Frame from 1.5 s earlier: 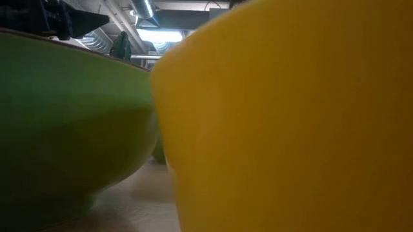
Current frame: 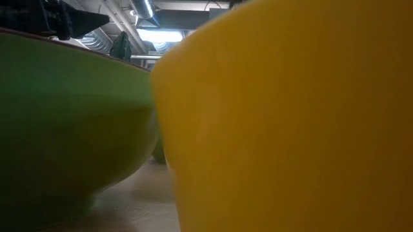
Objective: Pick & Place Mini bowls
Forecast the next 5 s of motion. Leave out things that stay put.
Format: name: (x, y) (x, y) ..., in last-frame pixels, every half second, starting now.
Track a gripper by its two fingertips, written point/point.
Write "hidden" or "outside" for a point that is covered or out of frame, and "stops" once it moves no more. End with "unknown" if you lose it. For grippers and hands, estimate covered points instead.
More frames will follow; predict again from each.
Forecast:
robot's right gripper: (266, 117)/(265, 118) (267, 117)/(267, 118) (263, 92)/(266, 90) (265, 91)/(266, 90) (262, 102)/(262, 102) (271, 109)/(271, 109) (266, 109)/(266, 109) (265, 18)/(265, 19) outside outside (340, 27)/(339, 27)

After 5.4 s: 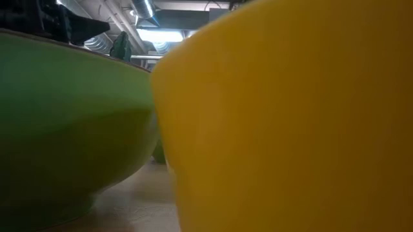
light green bowl: (173, 134) (173, 134) (173, 134) (173, 134) (173, 134) (173, 134) (173, 134) (173, 134) (166, 86) (141, 21) (113, 34)
robot's left gripper: (109, 26)/(109, 26) (101, 23)/(101, 23) (106, 29)/(106, 29) (139, 44)/(139, 44) (205, 46)/(202, 44) (196, 110)/(186, 109) (193, 127)/(182, 128) (187, 144)/(175, 145) (181, 127)/(180, 127) (163, 25)/(163, 24) (122, 76)/(122, 75)
robot's right gripper: (339, 27)/(339, 28) (339, 29)/(338, 29) (339, 28)/(338, 29) (339, 28)/(338, 29) (339, 30)/(338, 30) (339, 33)/(338, 33) (339, 33)/(338, 33) (339, 34)/(338, 34) (336, 36)/(335, 37) (336, 37)/(335, 38) (333, 39)/(332, 40)

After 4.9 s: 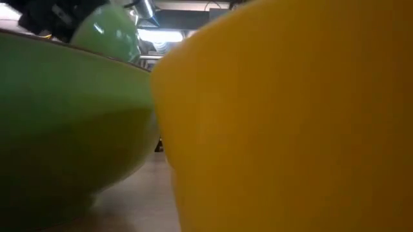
light green bowl: (105, 37) (146, 18) hidden hidden hidden hidden hidden hidden hidden hidden hidden
robot's left gripper: (124, 62)/(124, 62) (145, 52)/(145, 52) (178, 20)/(178, 19) (188, 77)/(188, 77) (188, 90)/(189, 90) (186, 100)/(186, 100) (184, 101)/(185, 101) (184, 101)/(184, 100) (188, 99)/(188, 98) (194, 96)/(193, 99) (189, 91)/(189, 93)

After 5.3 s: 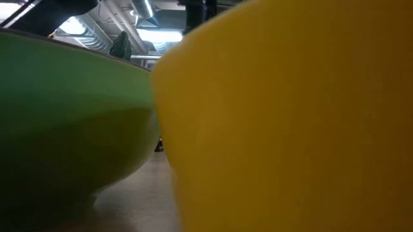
robot's left gripper: (190, 87)/(190, 87) (178, 95)/(178, 95) (185, 89)/(185, 89) (184, 94)/(184, 94) (180, 106)/(180, 106) (186, 67)/(186, 67) (149, 6)/(149, 6) (107, 17)/(107, 17) (101, 22)/(101, 22) (94, 5)/(94, 5) (96, 13)/(96, 13)
robot's right gripper: (336, 39)/(335, 39) (336, 39)/(335, 39) (335, 39)/(335, 39) (336, 39)/(335, 39) (336, 39)/(335, 39) (336, 39)/(335, 39) (336, 38)/(335, 39) (330, 42)/(329, 43) (329, 45)/(329, 45) (330, 44)/(329, 45) (343, 8)/(342, 9)

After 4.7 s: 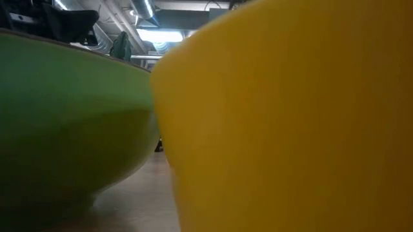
yellow bowl: (303, 122) (303, 122) (303, 122) (303, 122) (303, 122) (303, 122) (303, 122) (350, 104) hidden hidden hidden
robot's right gripper: (331, 39)/(331, 39) (331, 4)/(330, 5) (295, 3)/(294, 4) outside outside/(229, 50) (300, 90)/(225, 125) (317, 103)/(233, 138) (297, 131)/(266, 140) outside outside outside

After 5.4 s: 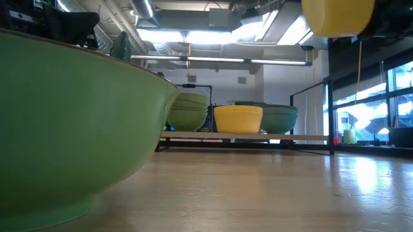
yellow bowl: (338, 9) (312, 4) (258, 22) (234, 67) (236, 91) (236, 101) (236, 110) stops
robot's left gripper: (97, 16)/(96, 15) (97, 16)/(97, 16) (97, 16)/(97, 16) (97, 16)/(97, 16) (97, 16)/(97, 16) (97, 16)/(97, 16) (97, 16)/(97, 16) (97, 16)/(97, 16) (97, 17)/(97, 16) (97, 16)/(96, 16) (97, 24)/(97, 24)
robot's right gripper: (312, 5)/(312, 6) outside (235, 14)/(235, 14) (231, 68)/(231, 68) (231, 93)/(232, 93) (231, 102)/(231, 102) (232, 106)/(233, 107) (233, 104)/(235, 105) (229, 13)/(230, 21) outside outside

